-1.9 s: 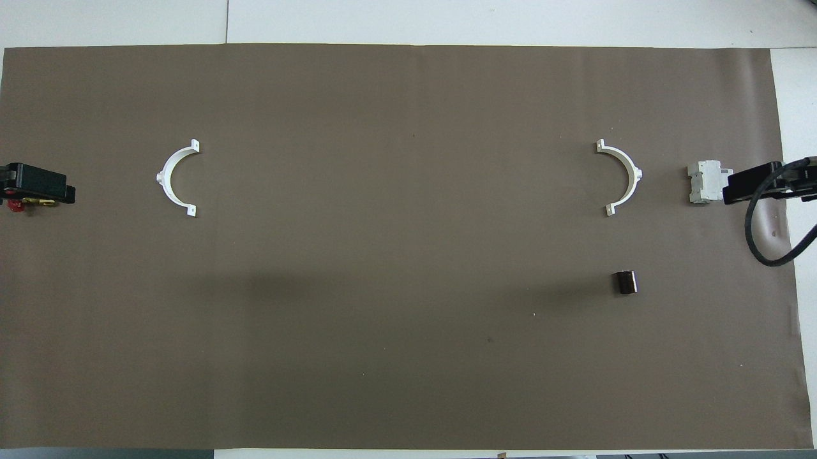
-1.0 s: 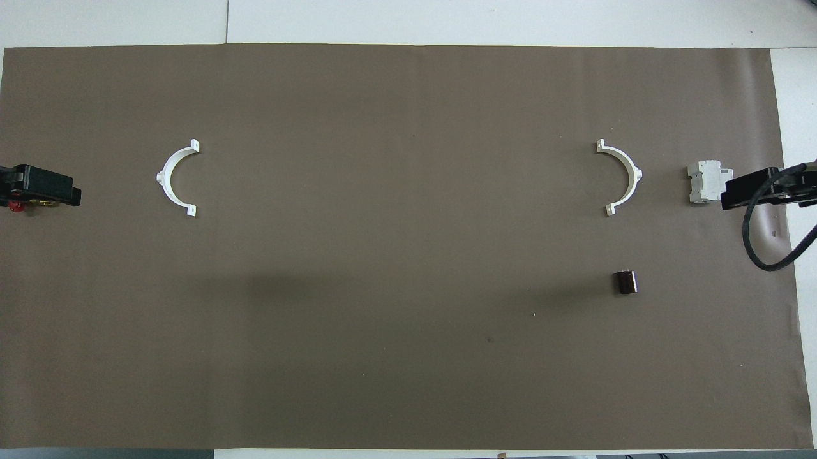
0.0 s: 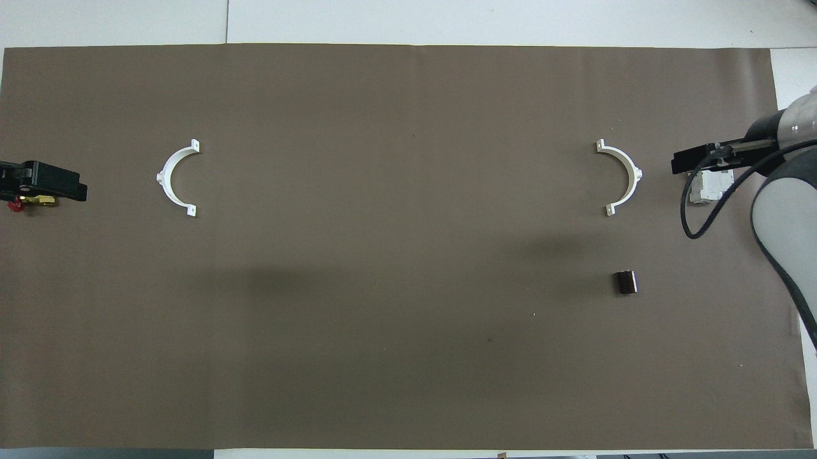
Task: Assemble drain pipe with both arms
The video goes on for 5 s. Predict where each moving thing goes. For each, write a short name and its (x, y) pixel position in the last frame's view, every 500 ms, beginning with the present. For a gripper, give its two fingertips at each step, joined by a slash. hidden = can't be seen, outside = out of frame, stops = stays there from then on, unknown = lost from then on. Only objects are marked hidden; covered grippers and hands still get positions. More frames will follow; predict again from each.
white half-ring pipe clamp: (179, 177) (179, 177) (179, 177) (180, 178) (184, 179) (174, 175) (179, 175) (208, 176) (216, 176) stops
white half-ring pipe clamp: (619, 177) (619, 177) (619, 177) (619, 177) (619, 177) (609, 173) (550, 158) (466, 165) hidden hidden hidden
robot's left gripper: (77, 192)/(10, 193) (100, 180)/(38, 181) (156, 170)/(106, 170) (185, 177)/(142, 178) (174, 179)/(160, 180) (161, 172)/(150, 172) (156, 177)/(145, 177) (204, 178)/(194, 180) stops
robot's right gripper: (736, 162)/(676, 168) (672, 144)/(624, 150) (654, 148)/(611, 155) (650, 161)/(610, 166) (644, 171)/(612, 175) (626, 173)/(617, 174) (579, 149)/(569, 151) (481, 165)/(471, 165) (428, 179)/(418, 179) (403, 196)/(393, 197) (411, 191)/(383, 192)

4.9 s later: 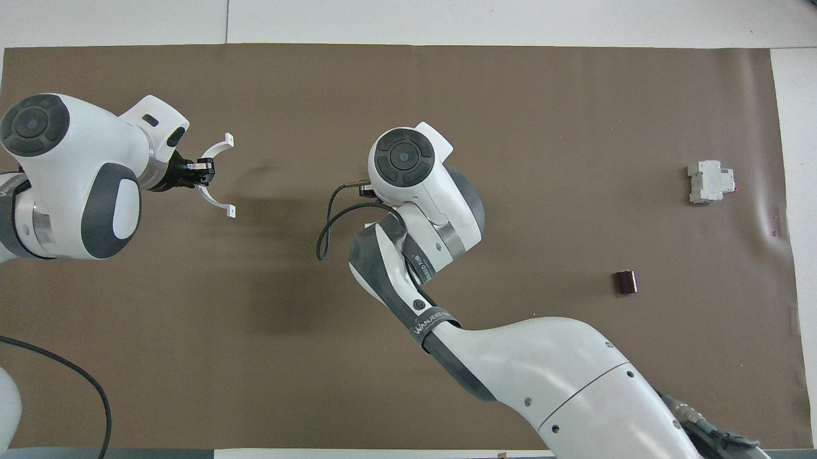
white half-ring pipe clamp: (214, 176) (226, 172) (264, 168) (316, 169) (340, 176) (350, 184) (352, 186) (355, 190) stops
robot's left gripper: (202, 179)/(192, 181) (204, 179)/(193, 180) (250, 168)/(239, 169) (306, 164)/(296, 164) (328, 170)/(318, 170) (334, 181)/(324, 180) (335, 181)/(325, 180) (339, 186)/(329, 185) (350, 196)/(332, 194) (365, 197)/(322, 192) (322, 174)/(275, 178)
robot's right gripper: (406, 191)/(388, 192) (453, 169)/(407, 172) (587, 135)/(533, 137) (739, 152)/(671, 151) (766, 191)/(696, 189) (774, 196)/(705, 195) (777, 197)/(708, 196) (780, 197)/(711, 197) (780, 197)/(712, 196) (788, 197)/(718, 197) (801, 211)/(728, 210)

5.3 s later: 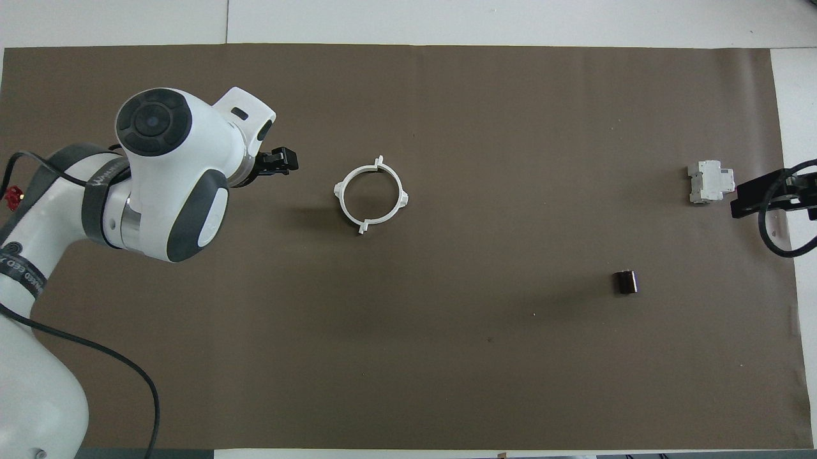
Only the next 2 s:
robot's left gripper: (283, 168)/(234, 177) (201, 158)/(149, 171) (113, 159)/(52, 169) (49, 174)/outside (43, 183)/outside

